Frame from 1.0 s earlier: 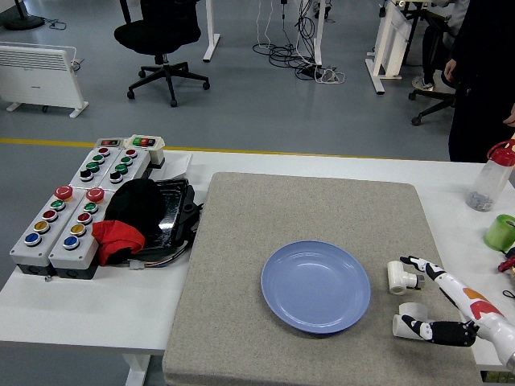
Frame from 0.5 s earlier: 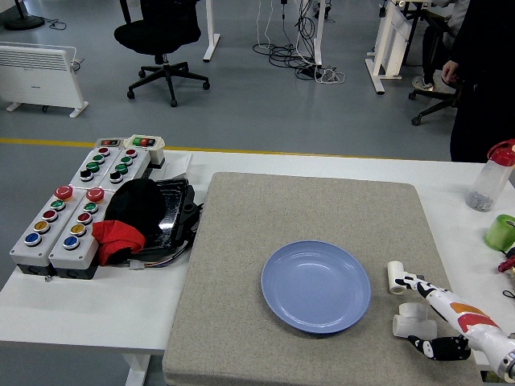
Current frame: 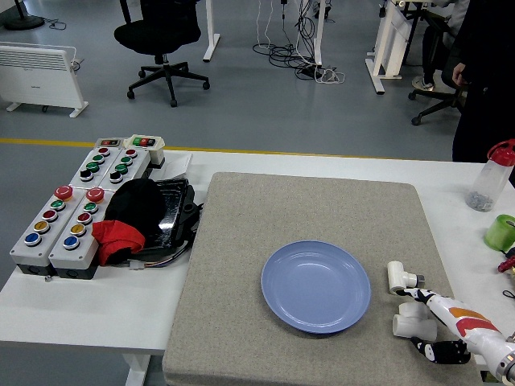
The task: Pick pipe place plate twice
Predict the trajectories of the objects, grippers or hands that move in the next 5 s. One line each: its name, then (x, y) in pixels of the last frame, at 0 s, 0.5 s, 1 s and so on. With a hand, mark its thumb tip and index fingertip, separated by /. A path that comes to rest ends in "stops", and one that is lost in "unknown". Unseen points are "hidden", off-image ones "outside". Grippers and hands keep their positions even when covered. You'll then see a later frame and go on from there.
white plastic T pipe fitting: (414, 322) (414, 322) (398, 301) (343, 280) (291, 279) (283, 278) (291, 280) stops
five-fingered robot hand: (412, 339)/(397, 292) (411, 337)/(396, 305) (395, 316)/(381, 288) (340, 295)/(326, 269) (289, 293)/(273, 267) (282, 291)/(263, 250) (290, 285)/(272, 231) (360, 261)/(352, 207) (385, 294)/(376, 244) (384, 296)/(379, 249) (385, 290)/(378, 257)

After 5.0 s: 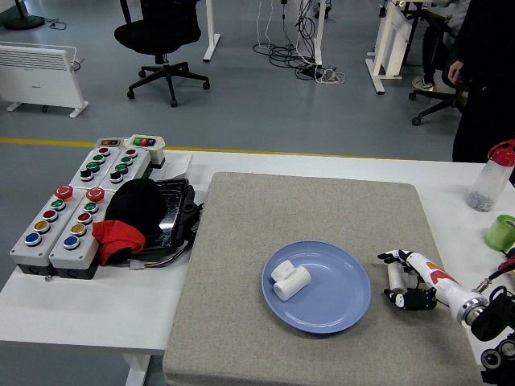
white T pipe fitting with metal thread: (404, 277) (403, 274) (377, 262) (323, 281) (315, 301) (307, 308) stops
five-fingered robot hand: (385, 290)/(378, 257) (385, 286)/(377, 256) (356, 273)/(347, 244) (303, 298)/(288, 265) (306, 305)/(289, 261) (319, 281)/(308, 234) (373, 217)/(385, 175) (465, 227)/(465, 191) (507, 236)/(491, 211) stops
human hand on the left: (457, 80)/(455, 84) (456, 80)/(454, 84) (457, 80)/(455, 84) (456, 80)/(454, 84) (456, 80)/(454, 84) (456, 80)/(454, 84) (455, 80)/(453, 84) (451, 79)/(448, 82) (439, 81)/(437, 85) (421, 93)/(424, 99) (397, 113)/(395, 116)

